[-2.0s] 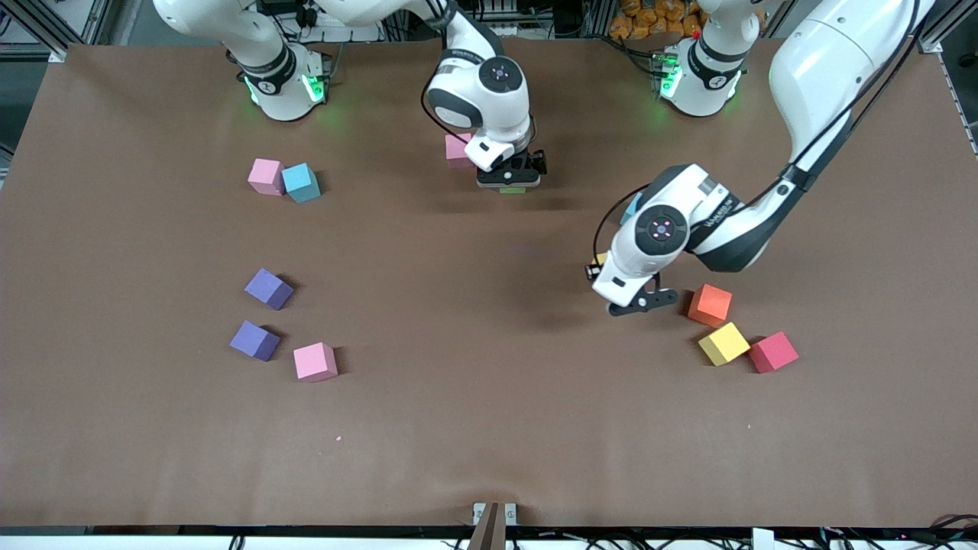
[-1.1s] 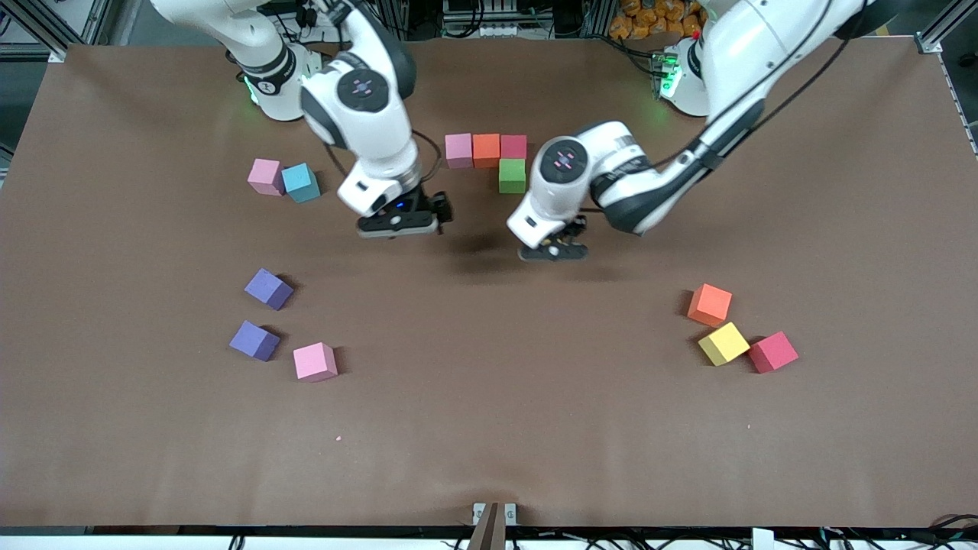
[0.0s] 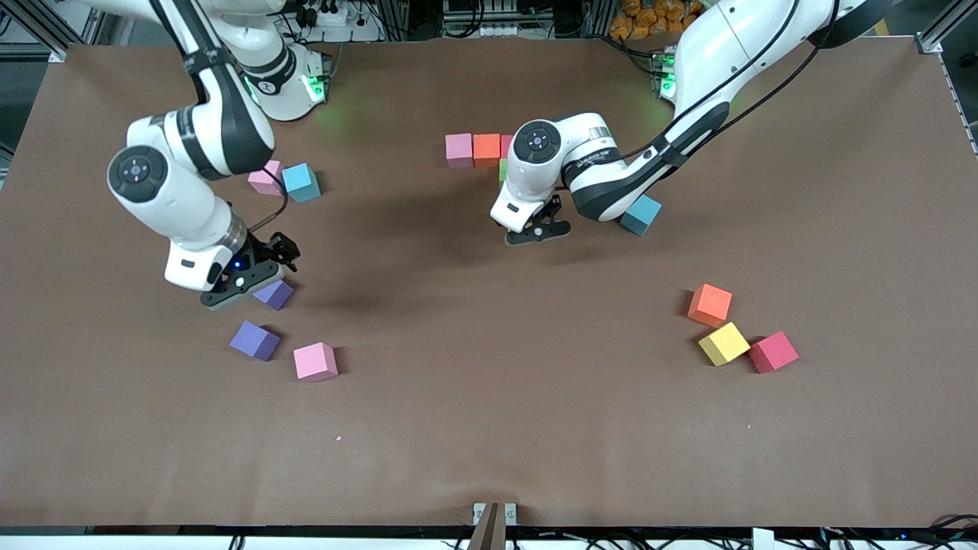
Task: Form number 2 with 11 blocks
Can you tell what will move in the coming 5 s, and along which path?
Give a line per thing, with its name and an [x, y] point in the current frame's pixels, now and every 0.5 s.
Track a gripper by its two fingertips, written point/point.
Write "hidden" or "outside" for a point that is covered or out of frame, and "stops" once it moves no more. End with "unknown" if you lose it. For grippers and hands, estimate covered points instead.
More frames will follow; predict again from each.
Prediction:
purple cube: [271, 290] [271, 290] [271, 290] [272, 290] [273, 290] [273, 291] [268, 297] [262, 298] [274, 298] [300, 294] [360, 277]
robot's left gripper: [511, 226]/[535, 221] [508, 216]/[531, 211] [508, 209]/[531, 206] [506, 205]/[529, 202] [505, 203]/[528, 200] [502, 201]/[526, 199] [501, 199]/[524, 198] [497, 199]/[530, 197] [495, 205]/[533, 201] [529, 253]/[568, 241] [601, 308]/[641, 289]
robot's right gripper: [248, 291]/[292, 269] [257, 302]/[295, 277] [244, 304]/[276, 275] [251, 308]/[278, 276] [257, 303]/[282, 272] [264, 300]/[281, 279] [254, 307]/[271, 288] [250, 308]/[266, 289] [254, 309]/[270, 288] [289, 307]/[303, 285] [349, 289]/[359, 265]

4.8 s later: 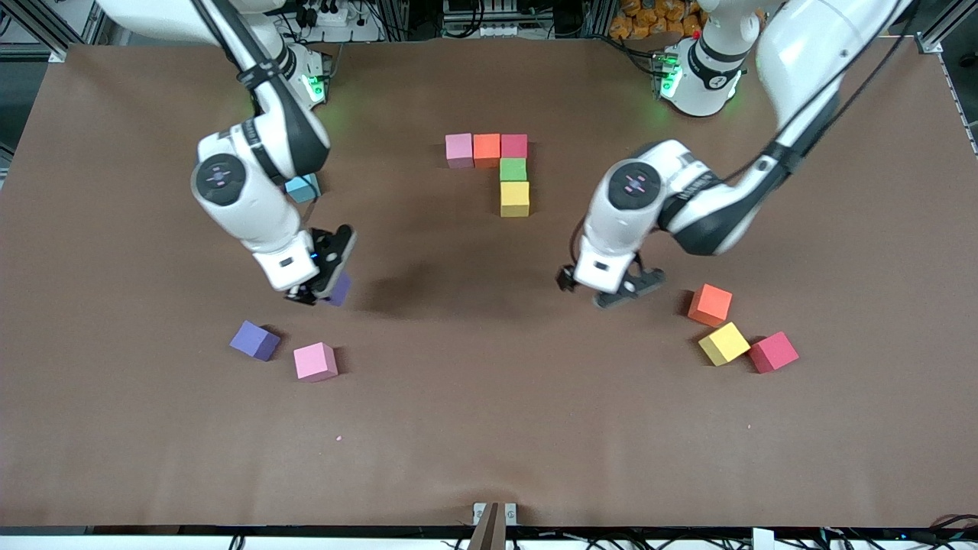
purple cube: [333, 287] [407, 259] [446, 241] [458, 231] [464, 218] [471, 208] [477, 203] [482, 202] stops
yellow cube: [723, 344] [723, 344] [723, 344] [723, 344] [723, 344] [723, 344] [723, 344] [719, 345] [711, 347] [688, 347] [682, 337]
robot's left gripper: [572, 288]/[611, 271] [643, 330]/[684, 312] [692, 347]/[733, 329] [710, 352]/[749, 331] [713, 356]/[749, 334] [713, 356]/[748, 335] [711, 357]/[745, 335] [712, 353]/[735, 340] [706, 353]/[726, 343] [683, 353]/[703, 342] [682, 342]/[702, 329]
robot's right gripper: [325, 298]/[336, 275] [403, 269]/[410, 246] [446, 250]/[451, 229] [458, 240]/[463, 219] [465, 227]/[468, 206] [472, 216]/[475, 195] [478, 213]/[480, 193] [483, 212]/[486, 192] stops

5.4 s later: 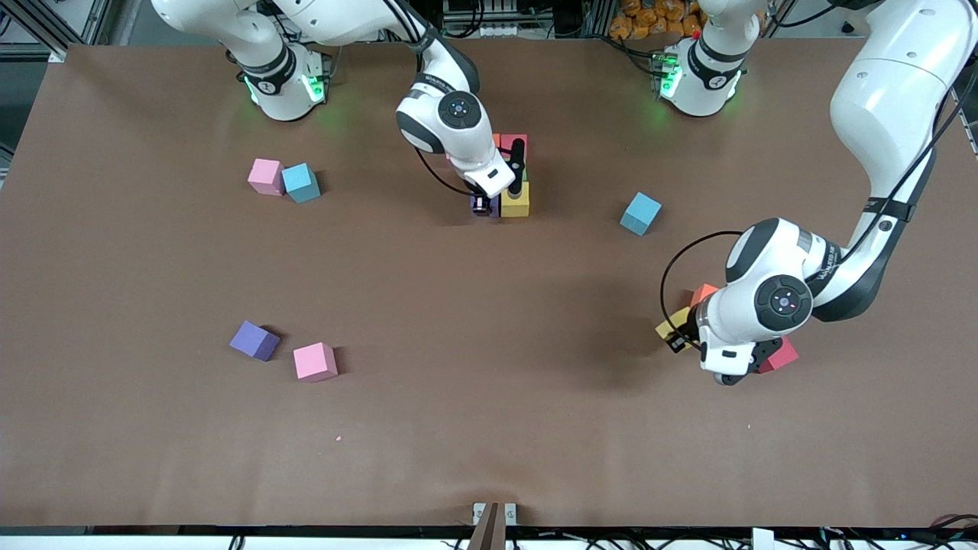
yellow cube: [677, 328] [660, 318] [642, 297] [623, 274] [612, 263] [587, 251] [554, 240] [521, 230] [496, 222] [479, 216] [462, 211]
robot's left gripper: [673, 337]/[692, 322] [656, 330]/[673, 312] [639, 312]/[653, 291] [623, 288]/[636, 265] [613, 278]/[623, 253] [589, 265]/[597, 240] [564, 251]/[570, 225] [525, 239]/[528, 214] [489, 229]/[490, 206] [468, 216]/[468, 194] [462, 219]/[461, 197]
robot's right gripper: [487, 212]/[489, 192] [488, 212]/[489, 192] [488, 212]/[490, 192] [489, 212]/[491, 192] [488, 221]/[491, 187] [471, 214]/[475, 179] [459, 214]/[465, 177] [358, 253]/[383, 213] [251, 301]/[286, 263] [246, 341]/[276, 302] [249, 361]/[271, 320]

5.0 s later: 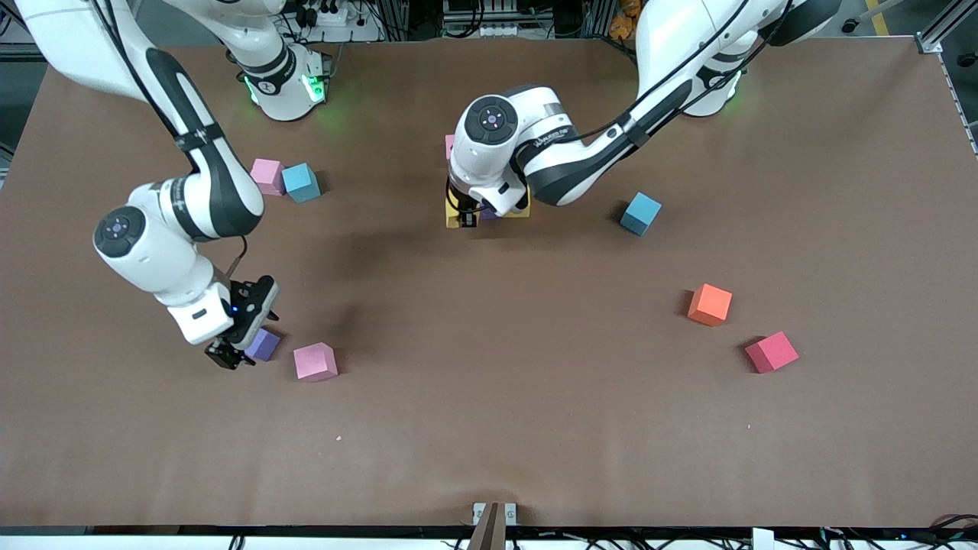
pink cube: [315, 362] [315, 362] [315, 362] [316, 362] [318, 362] [318, 362] [318, 362] [312, 362] [306, 362] [300, 362] [339, 328]
robot's left gripper: [462, 219]/[461, 197] [453, 209]/[452, 187] [447, 202]/[447, 182] [452, 205]/[451, 185] [456, 210]/[455, 190] [456, 208]/[455, 188] [458, 210]/[457, 190] [458, 213]/[456, 184] [453, 217]/[452, 181] [447, 208]/[448, 170] [474, 225]/[483, 186]
robot's right gripper: [249, 362]/[271, 321] [274, 372]/[292, 332] [292, 371]/[307, 331] [320, 370]/[329, 331] [310, 382]/[317, 342] [305, 382]/[312, 342] [313, 382]/[319, 343] [313, 383]/[319, 346] [311, 384]/[315, 360] [297, 376]/[302, 351] [329, 345]/[342, 321]

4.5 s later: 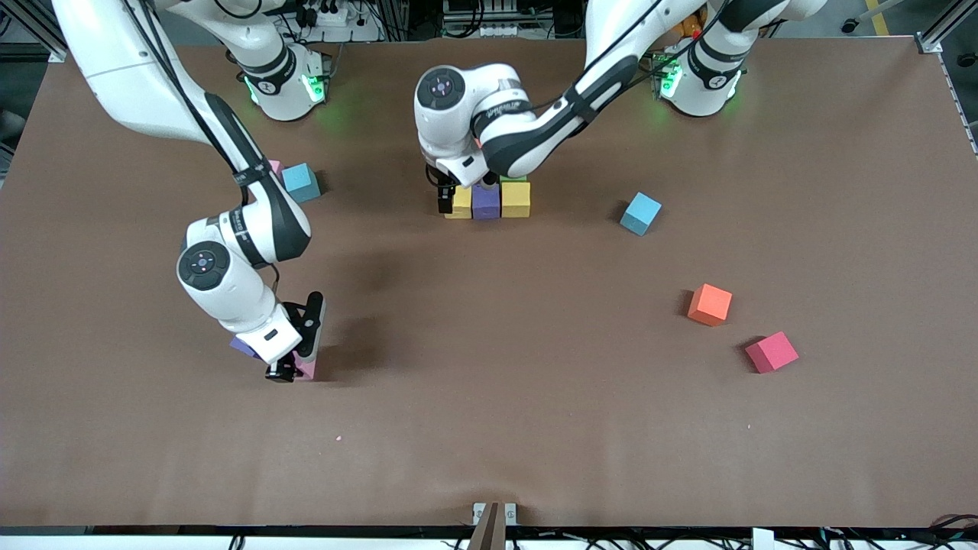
pink cube: [300, 362] [342, 326] hidden hidden hidden hidden hidden hidden hidden hidden hidden
robot's left gripper: [447, 207]/[449, 170] [477, 228]/[486, 189] [546, 274]/[565, 234] [607, 294]/[640, 262] [658, 295]/[701, 277] [686, 286]/[733, 286] [708, 282]/[752, 294] [702, 284]/[743, 297] [698, 290]/[738, 303] stops
robot's right gripper: [297, 375]/[302, 350] [332, 341]/[346, 318] [370, 288]/[394, 277] [411, 263]/[436, 260] [442, 244]/[466, 244] [443, 243]/[467, 245] [446, 235]/[469, 237] stops

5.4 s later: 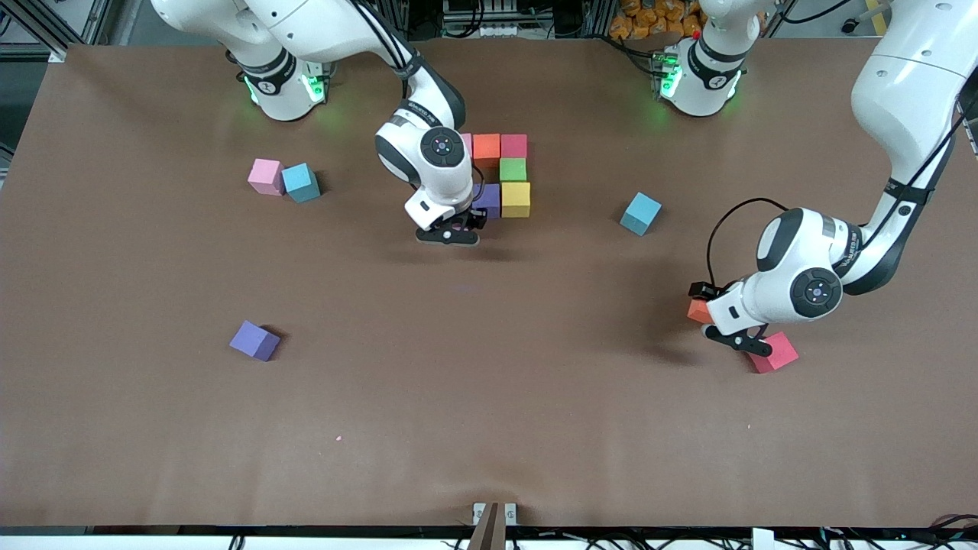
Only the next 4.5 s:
orange cube: [709, 306] [709, 306] [710, 308] [694, 313] [672, 317] [653, 321] hidden hidden hidden hidden
robot's left gripper: [697, 297]/[734, 308] [698, 300]/[733, 312] [702, 304]/[727, 312] [686, 309]/[710, 314] [664, 316]/[689, 320] [639, 320]/[664, 322] [590, 313]/[615, 313] [537, 302]/[562, 301] [491, 300]/[516, 301] [459, 295]/[484, 296]
robot's right gripper: [445, 230]/[468, 231] [445, 230]/[468, 232] [442, 230]/[469, 231] [439, 230]/[476, 231] [400, 244]/[443, 244] [319, 260]/[365, 251] [248, 299]/[291, 275] [218, 330]/[253, 295] [222, 351]/[249, 313] [230, 359]/[254, 322]

